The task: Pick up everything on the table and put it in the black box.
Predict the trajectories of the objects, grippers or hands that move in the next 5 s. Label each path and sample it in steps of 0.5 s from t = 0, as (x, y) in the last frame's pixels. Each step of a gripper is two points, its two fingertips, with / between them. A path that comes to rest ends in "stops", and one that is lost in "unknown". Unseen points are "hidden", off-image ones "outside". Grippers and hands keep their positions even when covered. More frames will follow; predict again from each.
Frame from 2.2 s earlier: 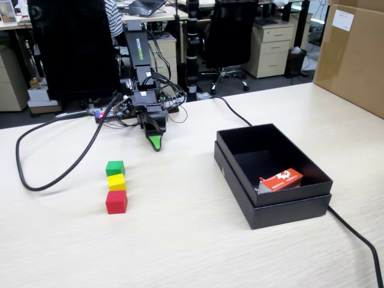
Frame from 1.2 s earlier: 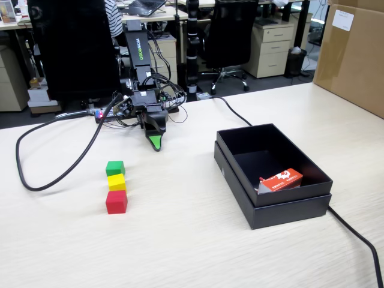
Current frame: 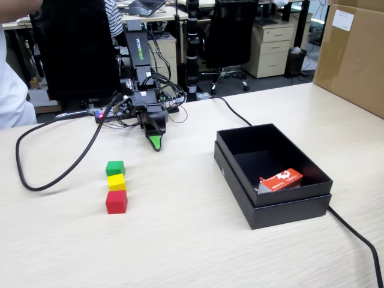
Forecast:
green cube: (115, 169) (115, 169) (115, 169) (115, 169) (115, 169) (116, 168) (117, 168) (155, 159) (202, 149) (250, 139) (250, 153)
black robot gripper: (158, 150)/(161, 134) (147, 137)/(147, 140) (127, 135)/(117, 144) (121, 147)/(110, 161) (119, 154)/(107, 169) (120, 159)/(110, 172) (120, 165)/(112, 176) (156, 158)/(155, 166) (201, 149)/(208, 152) (245, 139)/(262, 139) (237, 126)/(256, 119)

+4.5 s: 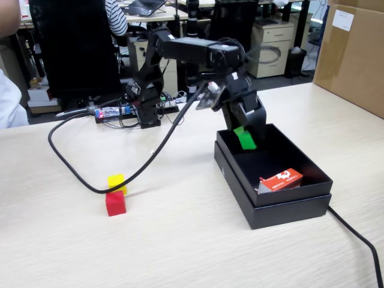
green cube: (250, 139) (250, 153) (251, 168) (251, 170) stops
yellow cube: (117, 185) (117, 185) (117, 185) (117, 185) (117, 185) (117, 185) (117, 185) (140, 161) (170, 130) (248, 131) (250, 154)
black robot gripper: (245, 139)/(262, 139) (237, 126)/(256, 119) (228, 113)/(250, 98) (162, 133)/(170, 131) (133, 160)/(133, 172) (121, 175)/(116, 189) (118, 181)/(112, 194) (140, 161)/(138, 170) (166, 136)/(170, 140) (244, 133)/(256, 136) (245, 155)/(257, 159)

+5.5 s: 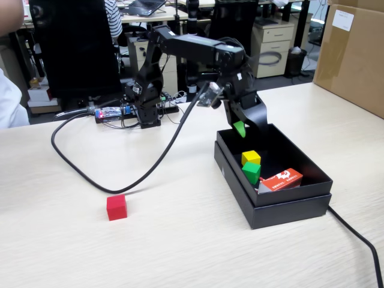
red cube: (117, 208) (117, 208) (117, 208) (117, 208) (117, 208) (117, 208) (122, 197) (169, 156) (226, 134) (255, 141) (258, 152)
black robot gripper: (244, 137)/(266, 136) (182, 127)/(192, 120) (141, 148)/(141, 150) (120, 175)/(114, 185) (120, 193)/(115, 208) (119, 204)/(114, 219) (123, 196)/(119, 209) (168, 159)/(170, 167) (222, 137)/(232, 141) (250, 142)/(265, 145) (250, 146)/(268, 148)

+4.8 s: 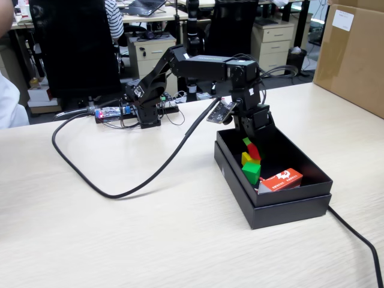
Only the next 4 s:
black robot gripper: (253, 151)/(268, 155) (245, 138)/(269, 137) (198, 128)/(207, 119) (173, 124)/(175, 107) (167, 138)/(165, 121) (164, 149)/(166, 133) stops

